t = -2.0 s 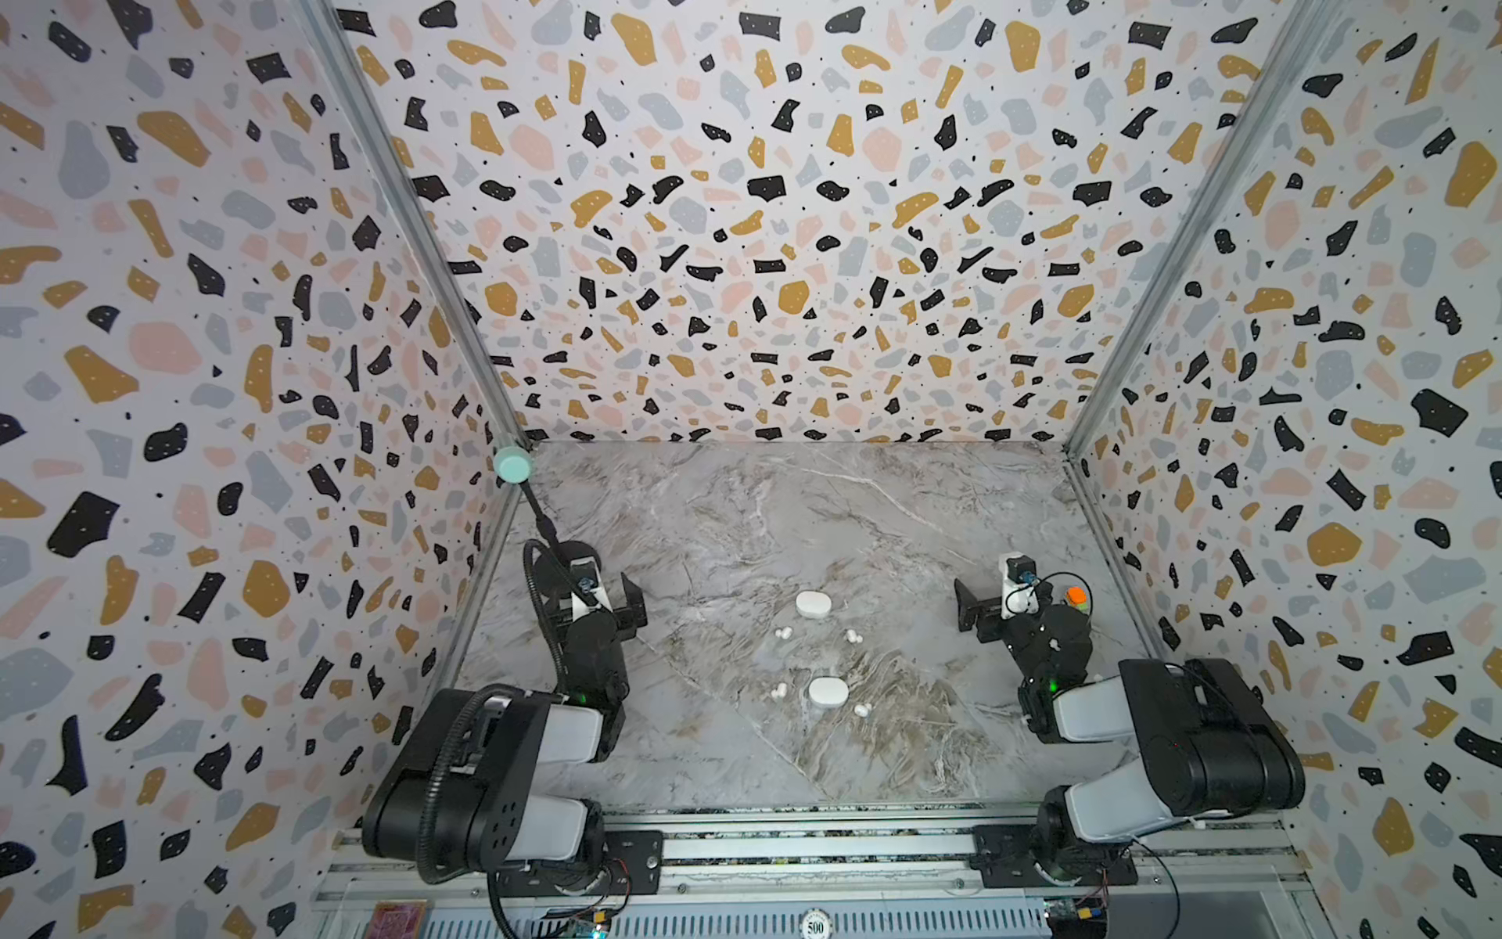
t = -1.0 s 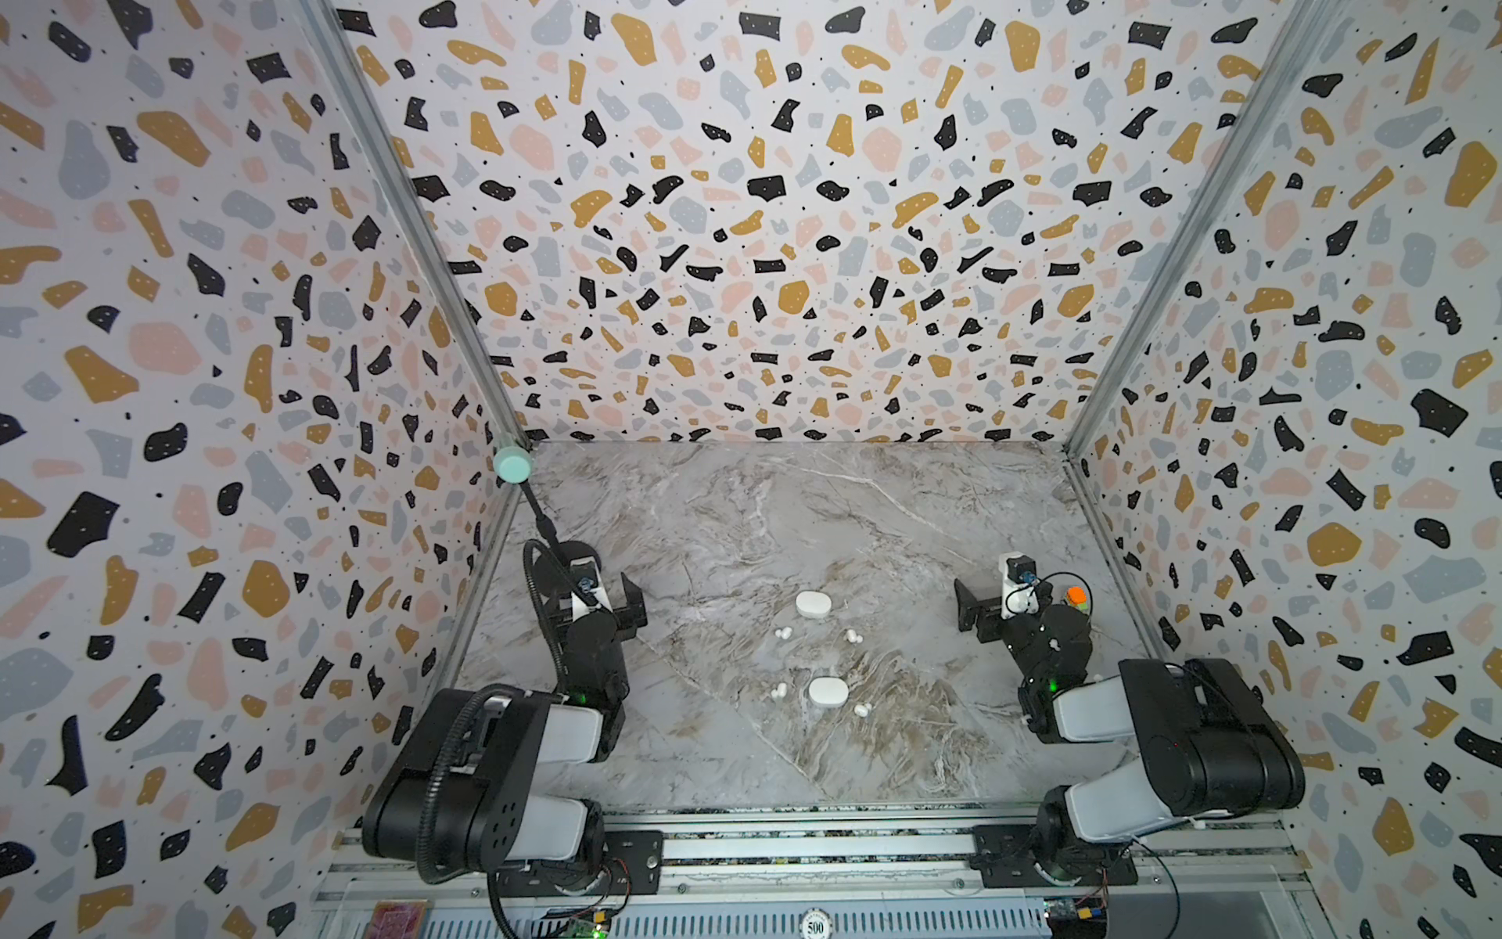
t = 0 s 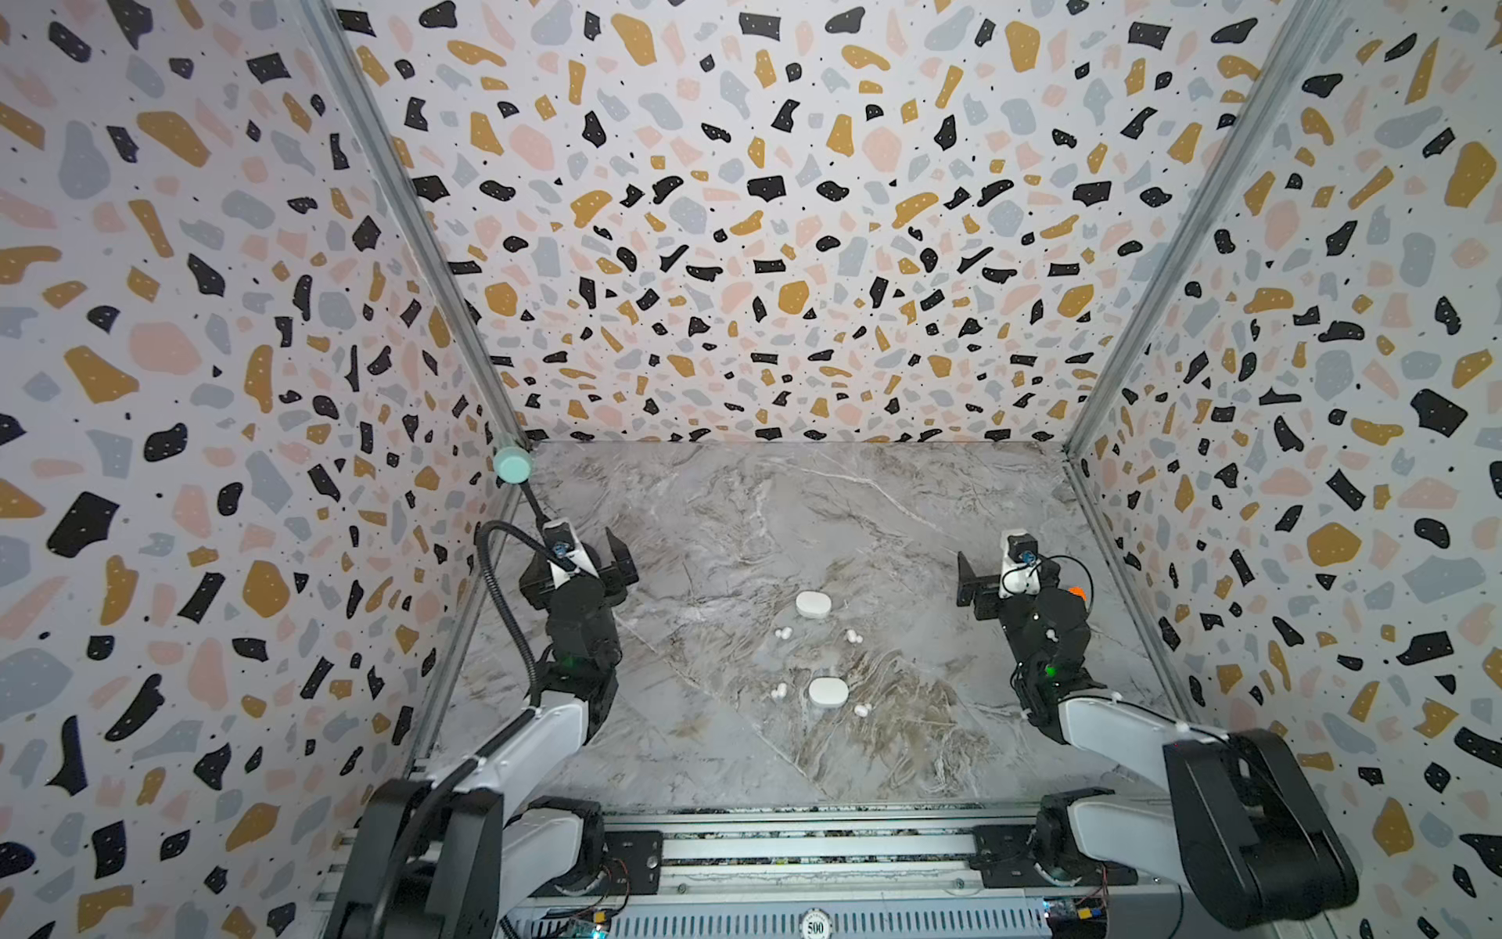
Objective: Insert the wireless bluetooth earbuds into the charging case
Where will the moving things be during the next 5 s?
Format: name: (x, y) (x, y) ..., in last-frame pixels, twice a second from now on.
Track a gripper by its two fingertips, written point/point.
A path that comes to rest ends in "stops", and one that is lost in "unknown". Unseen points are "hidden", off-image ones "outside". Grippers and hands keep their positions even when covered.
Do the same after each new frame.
robot's left gripper: (537, 548)/(602, 528) (531, 540)/(575, 496) (587, 581)/(636, 545) (641, 603)/(699, 583) (638, 594)/(701, 581) (628, 603)/(692, 592) (631, 604)/(695, 596) stops
robot's right gripper: (963, 555)/(1024, 548) (1003, 512)/(1054, 524) (953, 523)/(1008, 538) (881, 599)/(938, 605) (839, 606)/(900, 614) (799, 578)/(857, 590) (777, 591)/(833, 599) (783, 595)/(831, 602) (788, 601)/(834, 608) stops

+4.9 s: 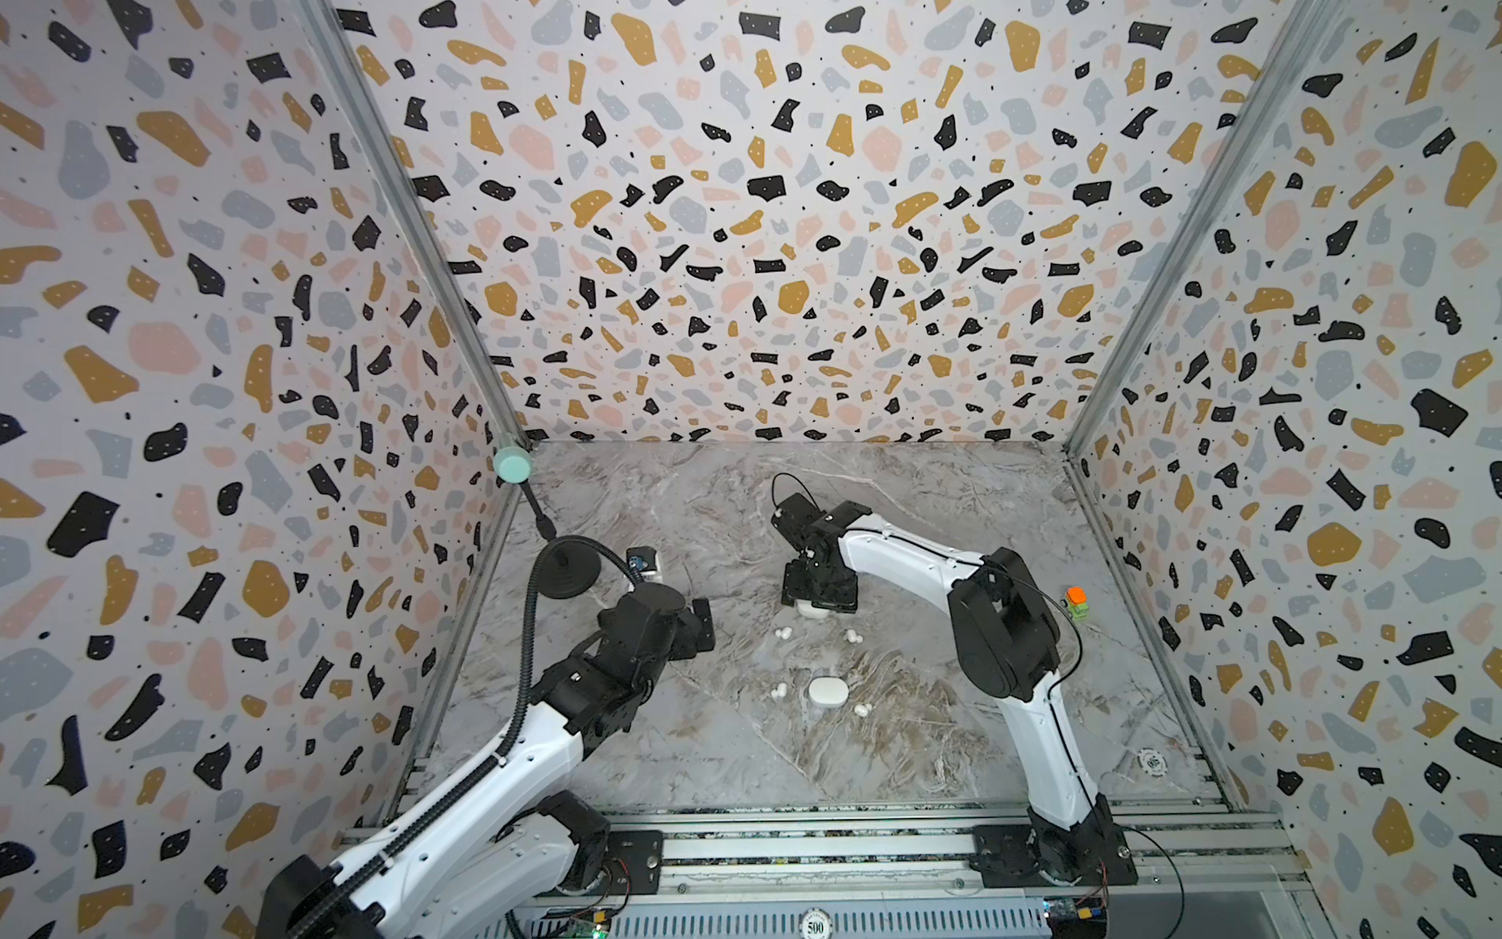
white earbud charging case: (812, 603) (812, 603) (814, 603) (814, 599) (813, 587) (804, 585) (791, 600) (785, 615) stops
robot's left gripper: (639, 608)/(702, 601) (639, 608)/(703, 602) (639, 608)/(703, 602) (641, 608)/(704, 603) (647, 593)/(711, 601) (702, 589)/(752, 636) (739, 597)/(771, 654) (751, 591)/(783, 648) (752, 594)/(781, 647) (755, 601)/(778, 644) (757, 607)/(777, 644)
robot's right gripper: (793, 603)/(835, 609) (795, 603)/(834, 608) (796, 603)/(831, 608) (796, 602)/(830, 606) (794, 578)/(828, 578) (790, 584)/(820, 576) (784, 610)/(809, 600) (773, 623)/(793, 610) (767, 630)/(785, 615) stops

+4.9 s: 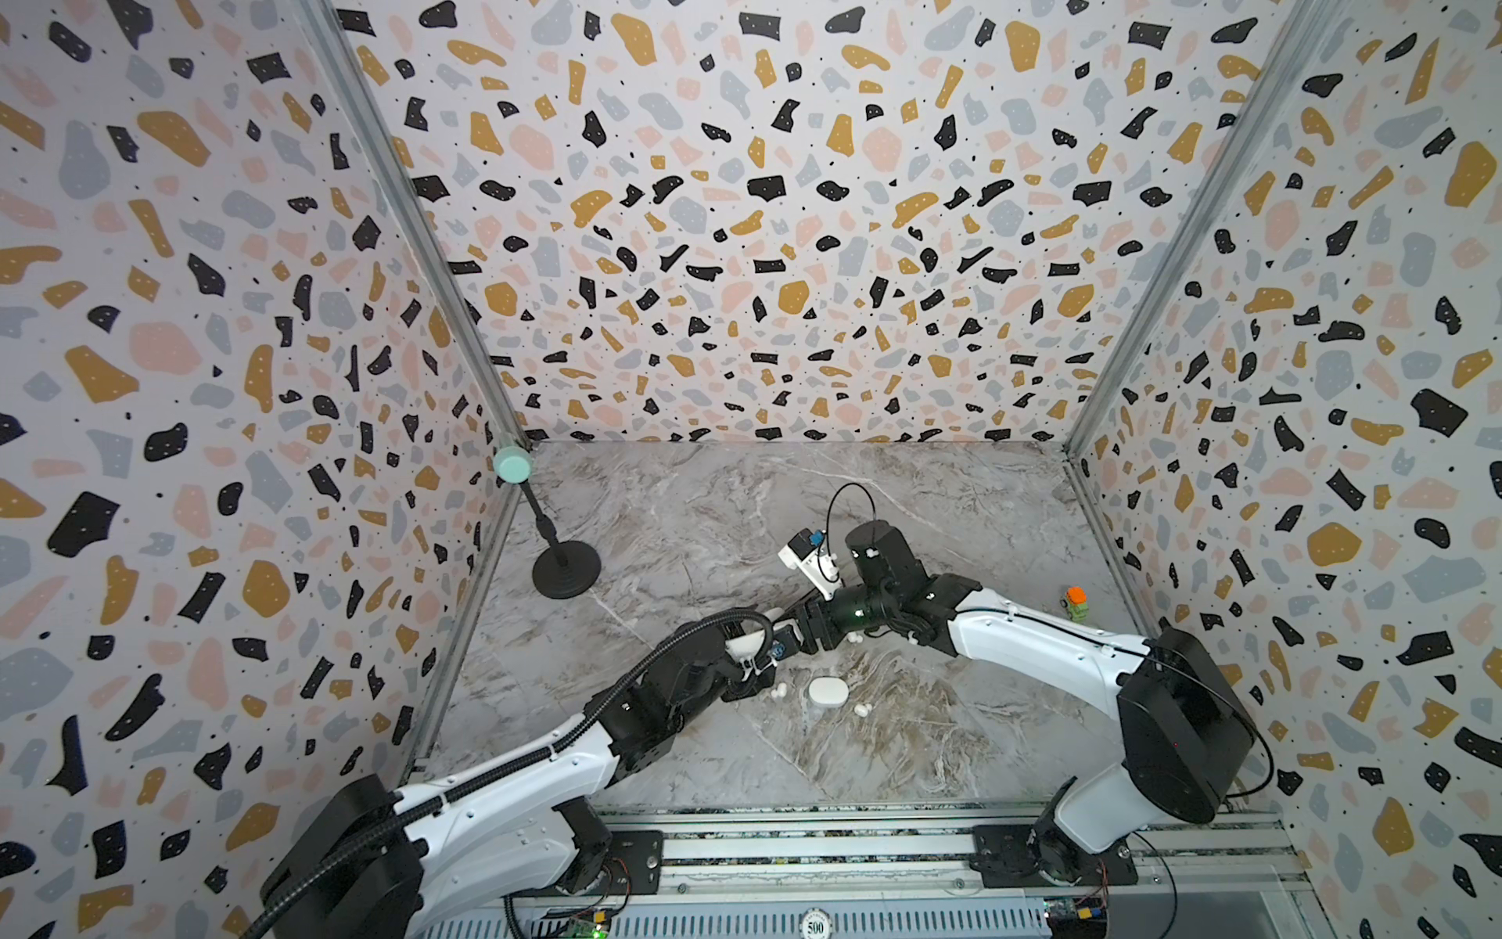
white earbud charging case: (779, 622) (779, 624) (779, 624) (779, 624) (778, 624) (774, 621) (772, 620) (770, 634) (779, 660) (781, 671) (781, 674)
robot's left gripper: (756, 605)/(777, 645) (760, 613)/(776, 646) (762, 615)/(775, 643) (763, 617)/(775, 642) (762, 617)/(773, 640) (757, 611)/(769, 634) (762, 609)/(774, 632) (762, 625)/(777, 649) (774, 652)/(788, 678) (781, 669)/(793, 695) (783, 669)/(795, 694)
robot's right gripper: (763, 636)/(780, 620) (761, 640)/(778, 623) (760, 643)/(777, 625) (761, 644)/(777, 626) (760, 645)/(776, 627) (758, 641)/(773, 621) (759, 649)/(781, 621) (798, 652)/(810, 607) (809, 668)/(820, 611) (801, 700)/(819, 634) (798, 697)/(824, 629)

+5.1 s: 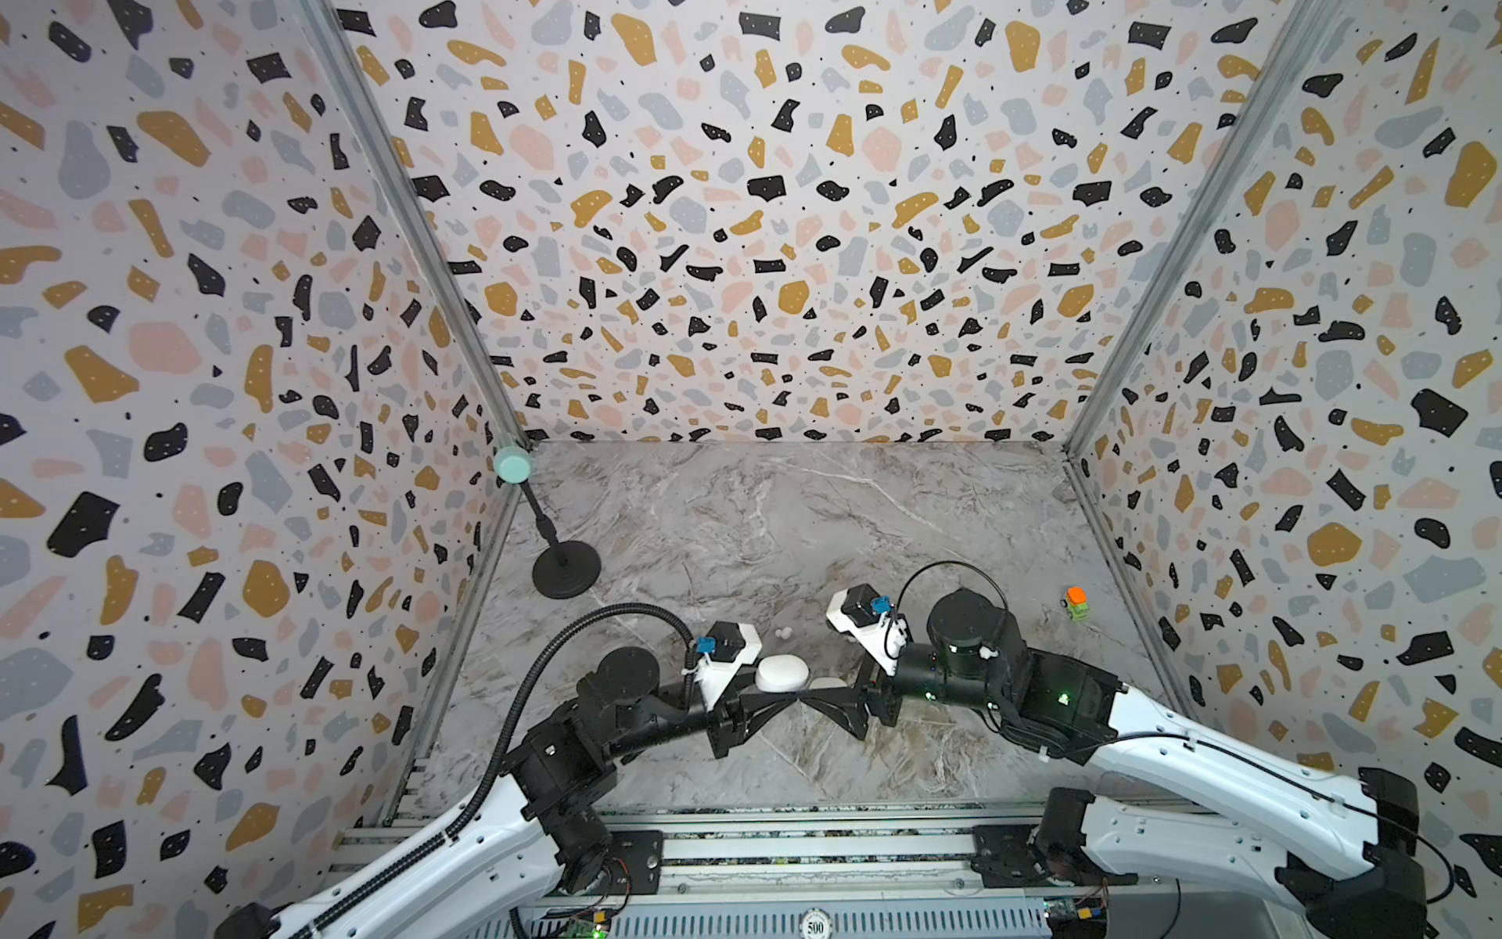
robot's left gripper: (783, 670)/(795, 696) (786, 678)/(796, 705) (788, 681)/(798, 708) (787, 680)/(797, 707) (791, 690)/(799, 718) stops
robot's right gripper: (798, 697)/(825, 629) (796, 698)/(823, 631) (796, 695)/(825, 629) (796, 688)/(829, 623) (798, 672)/(835, 611) (798, 671)/(831, 615) (793, 665)/(810, 630) (788, 673)/(798, 647) (789, 675)/(794, 656) (789, 676)/(792, 662) (790, 677)/(792, 668)

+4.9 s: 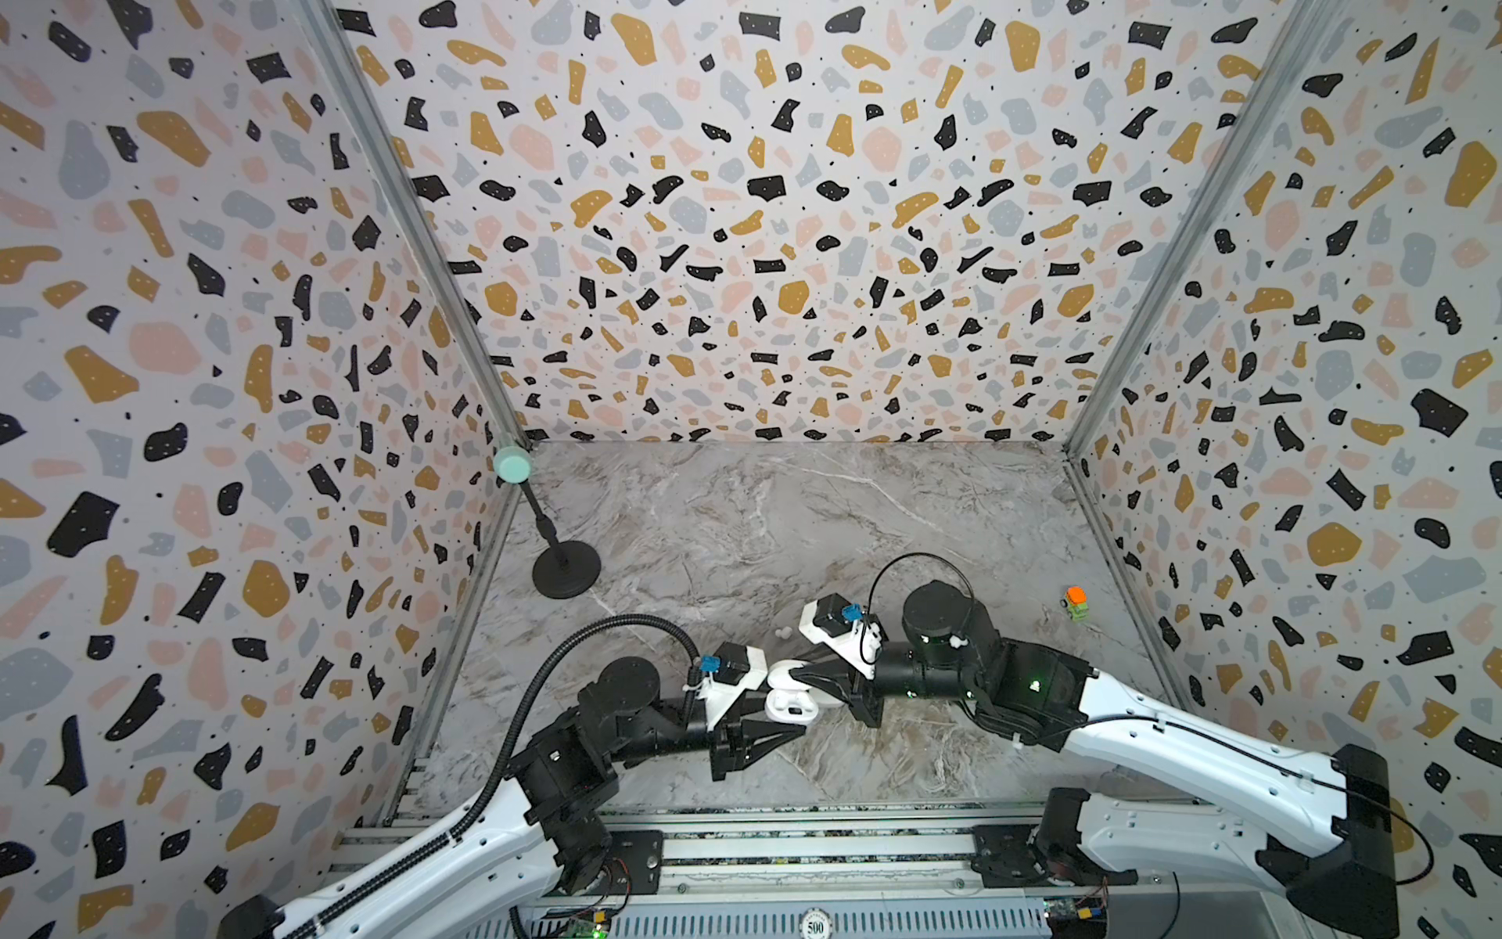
white earbud charging case: (791, 690) (791, 681) (804, 653) (822, 617) (840, 582) (824, 577) (820, 583) (817, 588) stops
robot's left gripper: (796, 700)/(803, 728) (791, 684)/(805, 735) (778, 663)/(801, 734) (687, 601)/(748, 637) (651, 599)/(719, 620) stops
robot's right gripper: (790, 677)/(792, 667) (792, 669)/(794, 661) (814, 615)/(818, 608) (846, 573)/(850, 568) (842, 571)/(844, 566) (824, 565)/(825, 559) (817, 572)/(819, 567) (813, 577)/(814, 572) stops

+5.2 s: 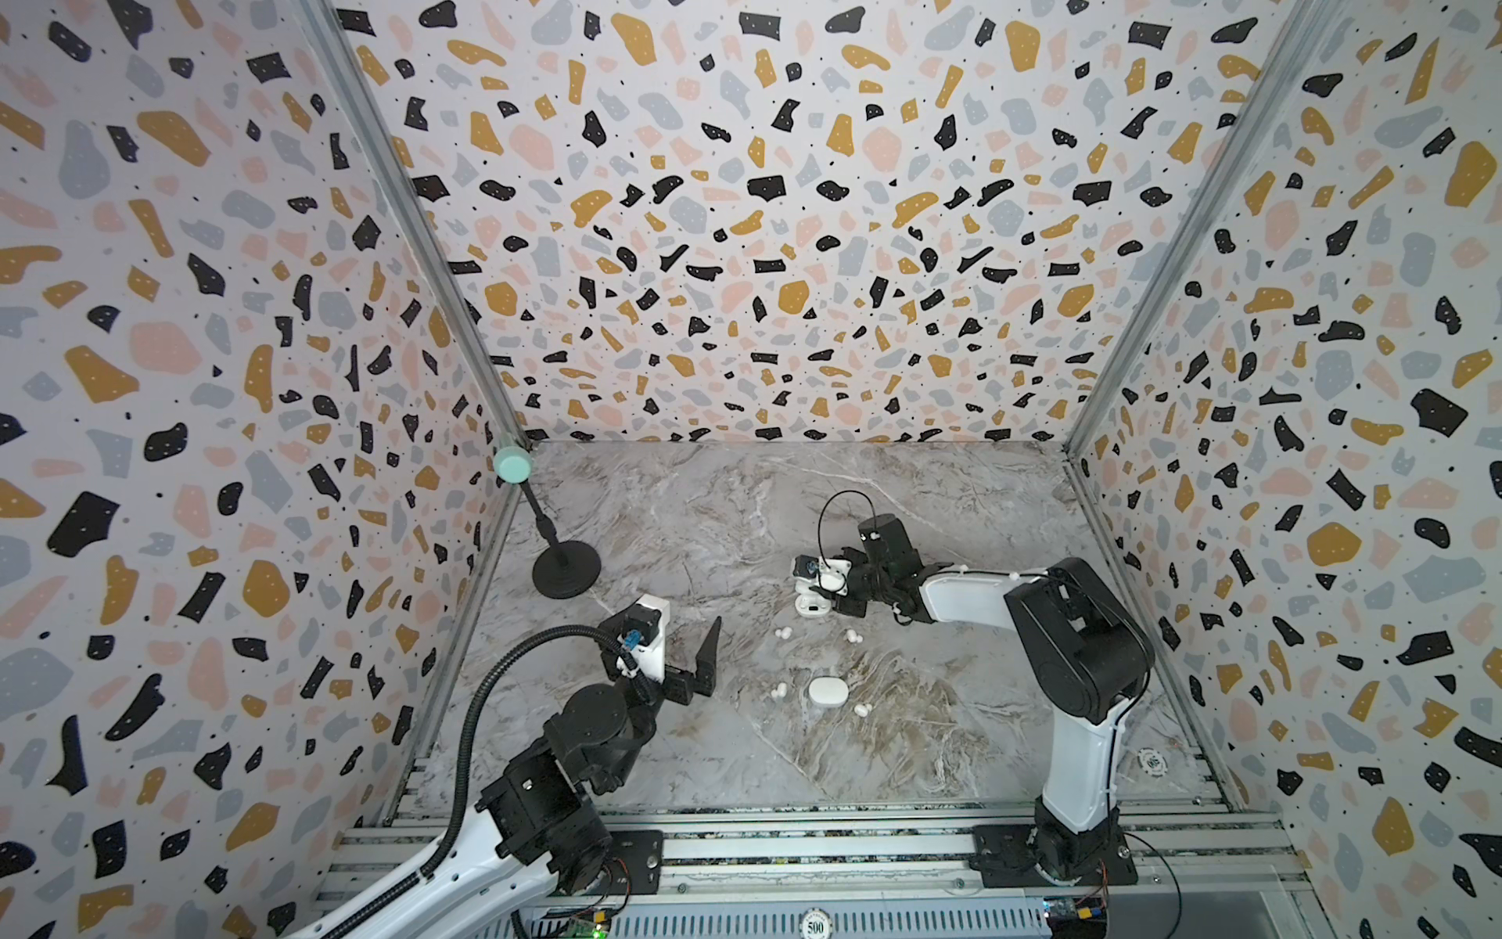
robot's left gripper: (650, 598)/(718, 620) (651, 599)/(718, 621) (651, 599)/(718, 621) (633, 579)/(703, 593) (688, 570)/(756, 579) (689, 576)/(757, 581) (683, 577)/(751, 581) (672, 585)/(740, 589) (651, 595)/(720, 599) stops
robot's right gripper: (810, 590)/(812, 577) (809, 589)/(813, 567) (813, 563)/(823, 528) (836, 519)/(888, 469) (877, 536)/(928, 522) (906, 539)/(966, 551) (941, 539)/(1005, 556) (903, 578)/(966, 586) (858, 632)/(912, 632) (830, 631)/(879, 631) (827, 634)/(859, 635)

